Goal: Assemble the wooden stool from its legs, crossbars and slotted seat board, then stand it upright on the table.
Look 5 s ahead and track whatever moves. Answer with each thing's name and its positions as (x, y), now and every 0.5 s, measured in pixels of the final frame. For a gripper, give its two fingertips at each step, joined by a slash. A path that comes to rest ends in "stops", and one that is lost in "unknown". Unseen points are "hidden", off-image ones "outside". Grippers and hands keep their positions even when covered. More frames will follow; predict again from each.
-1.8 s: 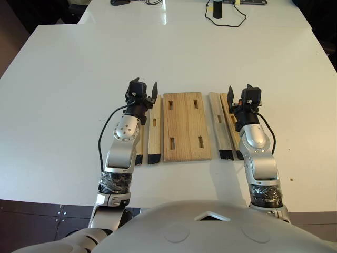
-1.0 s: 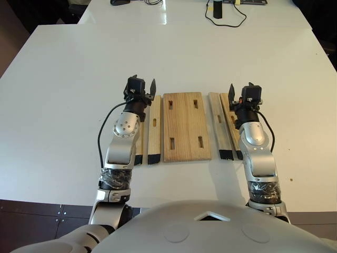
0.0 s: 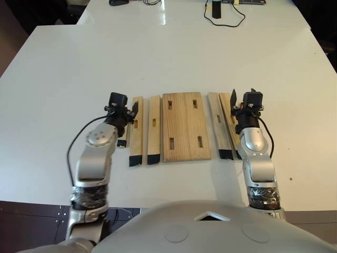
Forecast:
short wooden crossbar with black ends: (124, 128) (124, 128) (120, 125) (115, 121) (131, 78) (185, 37) (221, 64) (219, 73) (231, 79) (244, 91) (246, 107)
left gripper: (122, 99)/(137, 101) (109, 125)/(123, 132) (108, 125)/(120, 130) (107, 125)/(116, 128) (121, 87)/(130, 91) (164, 53)/(170, 63) (192, 78)/(194, 93) (193, 83)/(195, 98) (187, 86)/(191, 101) (185, 88)/(190, 103) (189, 94)/(194, 109)
right gripper: (234, 89)/(252, 88) (244, 103)/(262, 105) (243, 102)/(262, 104) (243, 101)/(262, 102) (245, 79)/(263, 80) (234, 62)/(243, 51) (210, 83)/(210, 58) (203, 90)/(206, 72) (219, 90)/(224, 78) (236, 98)/(242, 89) (242, 113)/(248, 104)

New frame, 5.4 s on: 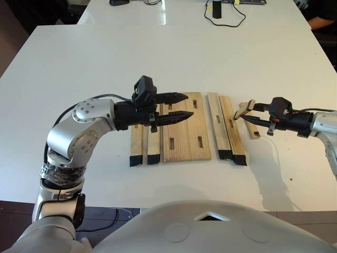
short wooden crossbar with black ends: (244, 110) (242, 117) (243, 125) (243, 126) (243, 126) (240, 126) (238, 125) (237, 125) (239, 127) (241, 129) (237, 125)
wooden leg with black tip: (232, 130) (232, 130) (231, 137) (230, 141) (230, 141) (230, 141) (230, 141) (230, 141) (230, 141) (231, 142) (230, 139)
left gripper: (189, 97)/(194, 113) (187, 101)/(193, 117) (189, 104)/(193, 120) (190, 107)/(194, 124) (191, 109)/(195, 126) (189, 109)/(193, 125) (191, 109)/(196, 125) (193, 109)/(197, 125) (191, 111)/(196, 126) (188, 112)/(193, 128) (184, 114)/(190, 129)
right gripper: (240, 116)/(246, 106) (237, 122)/(243, 112) (238, 132)/(245, 121) (237, 136)/(242, 126) (240, 132)/(245, 127) (259, 99)/(263, 94) (238, 67)/(245, 60) (212, 83)/(218, 75) (206, 97)/(212, 86) (214, 117)/(219, 103) (227, 175)/(227, 164)

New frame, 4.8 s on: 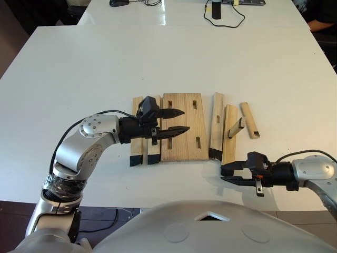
short wooden crossbar with black ends: (237, 128) (237, 121) (240, 121) (238, 121) (238, 121) (230, 125) (217, 131) (217, 130) (219, 127) (224, 122) (251, 91)
wooden leg with black tip: (230, 141) (231, 134) (232, 134) (232, 134) (233, 134) (236, 133) (240, 133) (239, 132) (239, 125) (236, 120) (232, 95)
left gripper: (184, 113)/(190, 128) (184, 116)/(189, 131) (182, 119)/(187, 133) (181, 119)/(187, 133) (181, 119)/(187, 134) (180, 120)/(187, 134) (180, 119)/(186, 134) (177, 116)/(184, 130) (169, 108)/(176, 121) (169, 104)/(174, 115) (183, 76)/(181, 81)
right gripper: (220, 178)/(221, 167) (238, 170)/(237, 161) (243, 146)/(247, 137) (233, 144)/(243, 137) (230, 143)/(241, 137) (232, 145)/(245, 138) (233, 147)/(248, 140) (233, 143)/(247, 138) (241, 132)/(250, 129) (240, 129)/(247, 126) (238, 113)/(242, 116)

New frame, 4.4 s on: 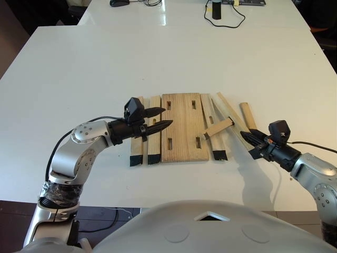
short wooden crossbar with black ends: (219, 128) (246, 97) (273, 67) (300, 36) (300, 65) (300, 94) (286, 122) (281, 126) (275, 142) (254, 119) (206, 89)
wooden leg with black tip: (236, 125) (233, 100) (230, 75) (226, 50) (229, 60) (232, 69) (204, 83) (196, 87) (197, 87) (187, 78) (163, 67)
left gripper: (166, 110)/(173, 121) (180, 81)/(179, 88) (195, 53)/(186, 55) (210, 25)/(192, 22) (212, 39)/(193, 41) (215, 53)/(193, 60) (235, 59)/(201, 71) (245, 62)/(216, 73) (243, 63)/(223, 73) (221, 56)/(211, 64) (183, 52)/(187, 63)
right gripper: (240, 132)/(249, 129) (239, 116)/(243, 118) (237, 101)/(237, 108) (235, 85)/(232, 97) (238, 103)/(236, 103) (241, 120)/(241, 109) (234, 137)/(235, 125) (232, 142)/(233, 130) (231, 128)/(233, 120) (220, 96)/(225, 93) (229, 108)/(233, 105)

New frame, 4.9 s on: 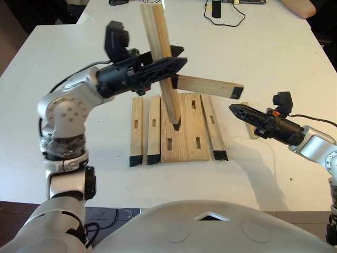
short wooden crossbar with black ends: (207, 86) (202, 97) (197, 107) (192, 118) (194, 128) (194, 127) (194, 125) (192, 122) (190, 119) stops
wooden leg with black tip: (163, 64) (162, 80) (160, 95) (158, 111) (161, 122) (161, 123) (161, 124) (158, 121) (155, 118) stops
slotted wooden seat board: (183, 128) (183, 128) (183, 128) (183, 128) (183, 128) (185, 125) (186, 122) (185, 118) (184, 114) stops
left gripper: (184, 49)/(187, 60) (180, 64)/(185, 76) (175, 79)/(182, 92) (171, 94)/(179, 108) (175, 107)/(183, 123) (176, 111)/(182, 128) (177, 116)/(182, 132) (171, 118)/(176, 134) (161, 120)/(166, 136) (145, 123)/(151, 140) (137, 133)/(145, 149)
right gripper: (229, 108)/(232, 104) (231, 109)/(235, 106) (233, 110)/(237, 107) (234, 112)/(240, 109) (233, 112)/(239, 109) (232, 113)/(238, 111) (231, 115)/(237, 112) (229, 114)/(235, 112) (227, 114)/(233, 113) (230, 118)/(236, 116) (233, 120)/(239, 119)

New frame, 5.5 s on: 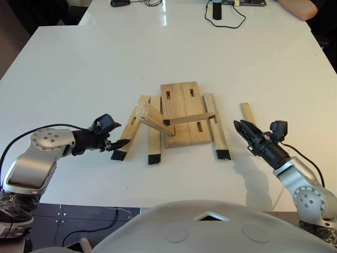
short wooden crossbar with black ends: (190, 119) (190, 119) (197, 121) (200, 122) (200, 122) (200, 122) (200, 122) (199, 121) (197, 116) (195, 112) (195, 112)
wooden leg with black tip: (154, 118) (154, 118) (162, 115) (165, 114) (165, 114) (165, 114) (165, 114) (165, 113) (164, 106) (163, 100) (163, 100)
pale wooden leg with black tip: (216, 126) (216, 126) (222, 127) stops
slotted wooden seat board: (184, 114) (184, 114) (194, 116) (197, 116) (197, 116) (197, 116) (197, 116) (198, 116) (198, 113) stops
wooden leg with black tip: (155, 130) (155, 130) (164, 130) (167, 131) (167, 131) (167, 131) (167, 131) (167, 131) (165, 130) stops
wooden leg with black tip: (132, 127) (131, 130) (131, 127) (139, 83) (151, 18) (190, 40) (217, 54) (225, 53) (233, 38) (247, 27) (264, 60)
left gripper: (122, 125)/(131, 140) (124, 134)/(135, 145) (121, 130)/(130, 140) (128, 86)/(139, 100) (139, 21)/(154, 43) (159, 56)/(169, 81) (172, 79)/(179, 106) (174, 75)/(181, 101) (167, 35)/(175, 55) (155, 15)/(165, 31) (142, 69)/(154, 85)
right gripper: (234, 121)/(241, 120) (232, 122)/(239, 121) (232, 121)/(239, 120) (244, 81)/(251, 76) (262, 23)/(269, 12) (233, 50)/(235, 27) (210, 71)/(209, 42) (202, 74)/(201, 49) (225, 44)/(227, 25) (249, 22)/(255, 8) (255, 63)/(263, 45)

